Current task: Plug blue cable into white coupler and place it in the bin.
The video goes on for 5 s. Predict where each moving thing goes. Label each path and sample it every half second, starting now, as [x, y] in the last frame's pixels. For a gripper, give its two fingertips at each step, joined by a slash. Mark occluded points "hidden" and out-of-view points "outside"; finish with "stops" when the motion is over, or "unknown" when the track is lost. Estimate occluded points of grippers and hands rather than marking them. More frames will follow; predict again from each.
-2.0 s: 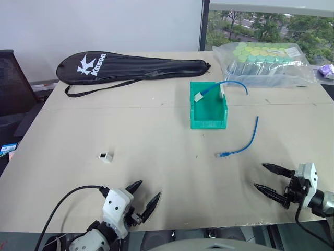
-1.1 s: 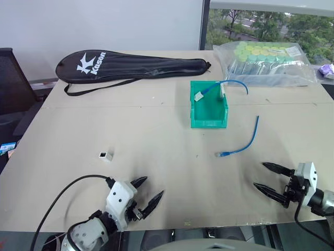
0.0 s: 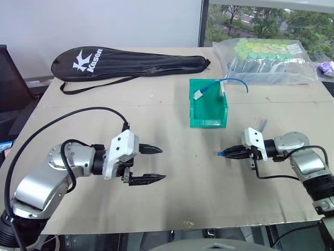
blue network cable: [246, 144] [222, 143] [220, 144] [222, 141] [225, 138] [235, 133] [237, 131] [240, 127] [247, 120] [242, 118] [241, 118]
left gripper: [163, 152]/[166, 176] [161, 151]/[164, 175] [183, 144]/[188, 163] [193, 144]/[197, 157] [201, 147]/[203, 150] [210, 145]/[211, 146] [214, 145]/[215, 146] [210, 146]/[213, 151] [174, 130]/[184, 139] [113, 168]/[128, 168] [95, 158]/[110, 157]
right gripper: [221, 152]/[222, 155] [197, 150]/[198, 154] [214, 145]/[211, 168] [227, 150]/[221, 171] [235, 152]/[226, 172] [228, 149]/[223, 161] [220, 141]/[219, 146] [218, 136]/[218, 140] [222, 129]/[221, 133] [218, 128]/[216, 131] [217, 128]/[216, 131]

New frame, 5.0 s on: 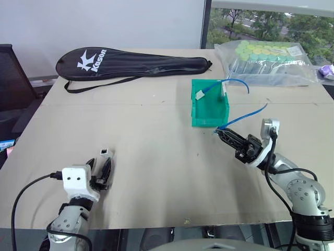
blue network cable: [241, 118] [241, 118] [240, 118] [240, 118] [238, 117] [235, 117] [232, 120] [227, 120] [220, 120] [218, 122] [218, 119]
white coupler: [106, 156] [109, 153] [109, 152] [109, 150] [142, 148] [196, 150] [202, 154] [202, 154] [202, 154] [200, 155] [197, 153]
left gripper: [95, 158]/[110, 157] [103, 153]/[117, 153] [103, 154]/[117, 151] [104, 151]/[116, 148] [140, 147]/[147, 148] [197, 148]/[199, 155] [204, 150]/[205, 159] [204, 150]/[205, 159] [204, 151]/[205, 159] [200, 152]/[202, 161] [201, 146]/[205, 165]
right gripper: [217, 128]/[216, 131] [217, 127]/[215, 131] [216, 127]/[214, 130] [215, 127]/[213, 130] [211, 130]/[209, 134] [207, 139]/[205, 143] [207, 147]/[205, 152] [205, 148]/[203, 153] [202, 148]/[201, 153] [200, 150]/[199, 154] [198, 145]/[197, 151]

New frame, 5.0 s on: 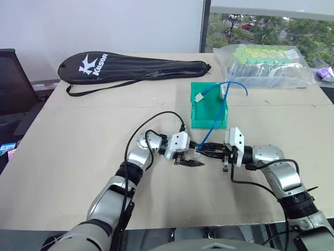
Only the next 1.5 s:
blue network cable: [218, 119] [221, 103] [222, 69] [208, 88]
white coupler: [197, 153] [198, 140] [204, 102] [199, 108]
left gripper: [201, 146]/[205, 165] [188, 144]/[192, 159] [172, 113]/[186, 124] [166, 107]/[182, 116]
right gripper: [198, 145]/[197, 151] [201, 130]/[199, 135] [212, 85]/[207, 91] [225, 67]/[209, 80]

